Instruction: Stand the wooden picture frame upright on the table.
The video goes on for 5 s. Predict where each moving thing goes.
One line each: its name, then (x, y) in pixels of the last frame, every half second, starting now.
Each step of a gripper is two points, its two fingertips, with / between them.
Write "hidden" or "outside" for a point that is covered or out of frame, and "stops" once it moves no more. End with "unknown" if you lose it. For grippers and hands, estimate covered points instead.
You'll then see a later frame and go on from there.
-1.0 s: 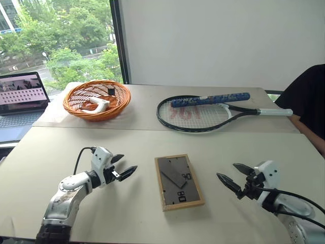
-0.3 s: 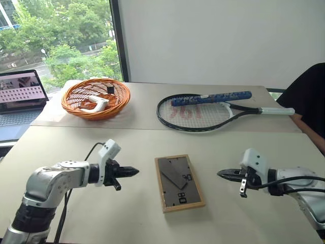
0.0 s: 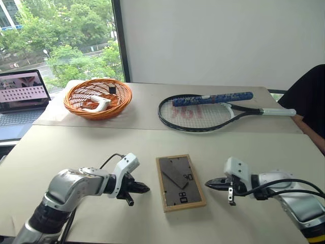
wooden picture frame: (180, 182) (165, 179) (159, 179) (160, 179) (161, 178) (160, 170) (158, 159) (160, 158) (157, 158) (155, 160) (163, 140)
left gripper: (149, 189)/(149, 190) (145, 182)/(145, 183) (141, 180)/(142, 181) (147, 184)/(149, 184) (152, 188)/(157, 187) (153, 182)/(157, 181) (152, 171)/(155, 170) (152, 168)/(155, 168) (149, 168)/(152, 167) (147, 169)/(150, 168) (134, 164)/(138, 166)
right gripper: (206, 184)/(205, 185) (184, 181)/(184, 182) (180, 185)/(180, 187) (180, 185)/(180, 187) (181, 184)/(181, 186) (187, 169)/(186, 172) (190, 145)/(187, 153) (177, 144)/(171, 160) (175, 138)/(168, 160) (174, 133)/(168, 154) (175, 132)/(169, 146)

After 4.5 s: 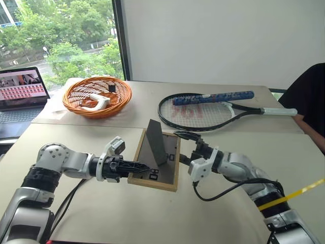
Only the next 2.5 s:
wooden picture frame: (155, 160) (163, 140) (172, 120) (174, 125) (173, 133) (173, 141)
left gripper: (147, 169)/(150, 168) (134, 164)/(138, 166) (121, 159)/(126, 164) (121, 157)/(127, 167) (120, 153)/(128, 164) (118, 148)/(129, 161)
right gripper: (174, 133)/(168, 154) (175, 132)/(169, 146) (176, 132)/(171, 139) (184, 143)/(179, 149) (197, 152)/(188, 161) (210, 161)/(198, 172)

